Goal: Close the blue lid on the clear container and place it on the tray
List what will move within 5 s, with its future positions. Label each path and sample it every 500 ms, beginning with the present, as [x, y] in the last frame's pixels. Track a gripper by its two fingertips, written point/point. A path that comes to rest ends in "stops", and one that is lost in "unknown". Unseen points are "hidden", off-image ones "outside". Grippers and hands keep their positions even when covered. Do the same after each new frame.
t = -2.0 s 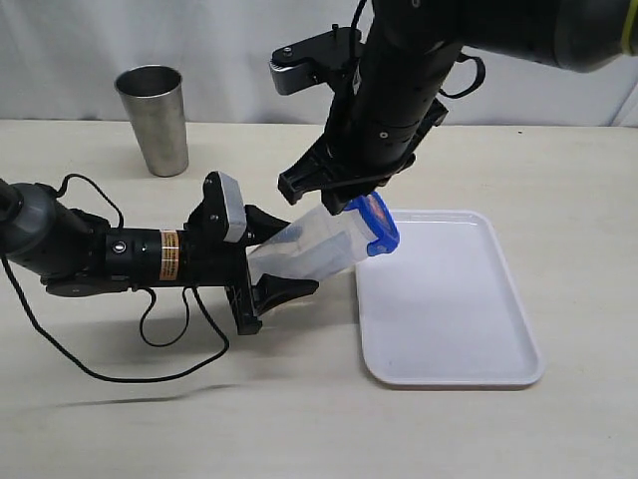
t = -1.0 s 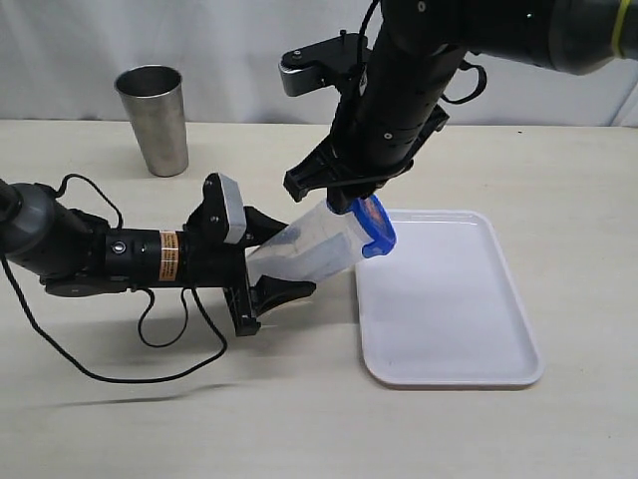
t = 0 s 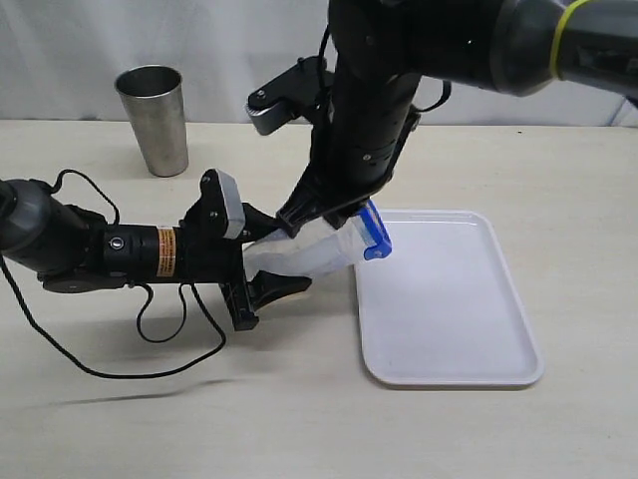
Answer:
clear plastic container: [316, 246] [322, 242] [323, 242] [320, 245] [316, 246] [313, 245] [315, 243] [311, 243] [305, 243] [304, 241] [300, 233]
blue snap-lock lid: [372, 226] [375, 220] [376, 221] [376, 227] [373, 229] [370, 226] [364, 213] [340, 206] [311, 201] [307, 196] [301, 187]
robot's left gripper: [298, 236]/[313, 285] [303, 233]/[317, 283] [303, 233]/[317, 283] [303, 233]/[317, 283] [300, 236]/[314, 286] [298, 235]/[313, 285] [303, 232]/[317, 282] [305, 233]/[319, 283] [308, 231]/[322, 282] [308, 229]/[322, 279] [303, 220]/[321, 268]
robot's right gripper: [328, 235]/[343, 221] [289, 258]/[308, 241] [339, 177]/[370, 161] [347, 211]/[373, 201] [340, 222]/[363, 212] [337, 224]/[357, 210] [305, 202]/[340, 179] [383, 163]/[388, 160] [356, 224]/[359, 223] [359, 175]/[362, 174] [406, 163]/[410, 161]

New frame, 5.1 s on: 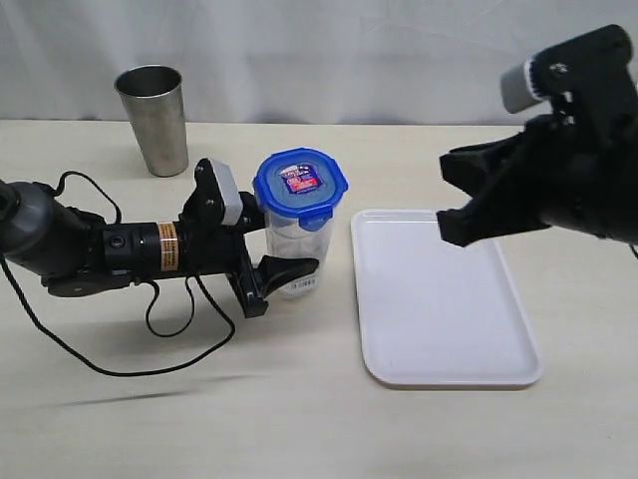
clear plastic container: [298, 230] [298, 176] [332, 192] [377, 178] [416, 168] [426, 199] [412, 230] [406, 239] [440, 229] [474, 179] [487, 163]
blue snap-lock lid: [300, 184] [286, 121] [328, 119] [377, 107] [419, 100] [441, 181] [432, 265] [425, 293] [468, 258] [502, 156] [512, 108]
robot's left gripper: [299, 218]/[319, 264] [303, 167]/[329, 209] [336, 195]/[359, 232] [413, 183]/[439, 231] [411, 171]/[443, 212] [405, 155]/[423, 210] [412, 205]/[373, 242] [420, 205]/[376, 237] [443, 186]/[414, 236] [457, 155]/[483, 211] [484, 144]/[529, 186]
robot's right gripper: [438, 164]/[442, 162] outside outside outside outside stops

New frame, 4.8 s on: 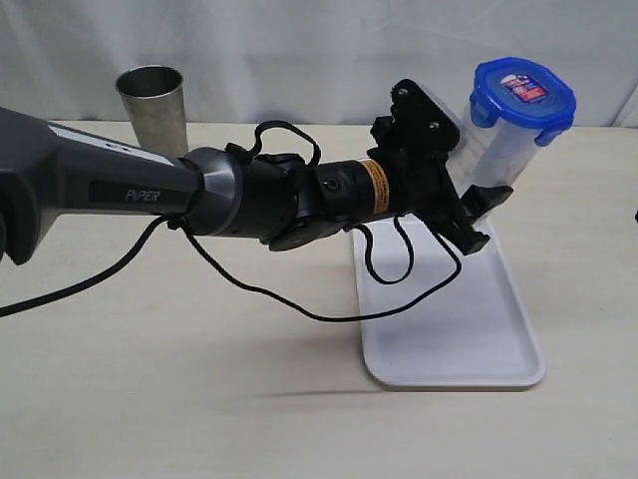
clear plastic container: [494, 150] [477, 182] [460, 215] [471, 232] [471, 235] [468, 236] stops
blue snap-lock lid: [523, 95] [495, 128] [468, 161] [482, 178] [483, 182] stops
robot's left gripper: [470, 146]/[512, 191] [460, 177]/[501, 213] [446, 213]/[485, 246] [456, 227]/[490, 266] [456, 228]/[490, 268] [451, 226]/[491, 273] [444, 229]/[486, 277] [440, 241]/[482, 303] [426, 242]/[465, 305] [395, 226]/[435, 288] [366, 189]/[407, 252]

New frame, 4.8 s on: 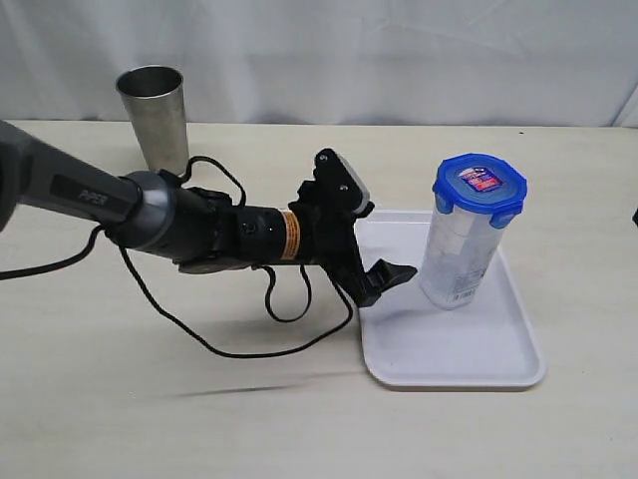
robot's left gripper: [378, 213]/[417, 274] [316, 141]/[364, 207] [169, 102]/[254, 154] [51, 59]/[165, 92] outside/[39, 19] outside/[21, 7] outside outside outside outside outside

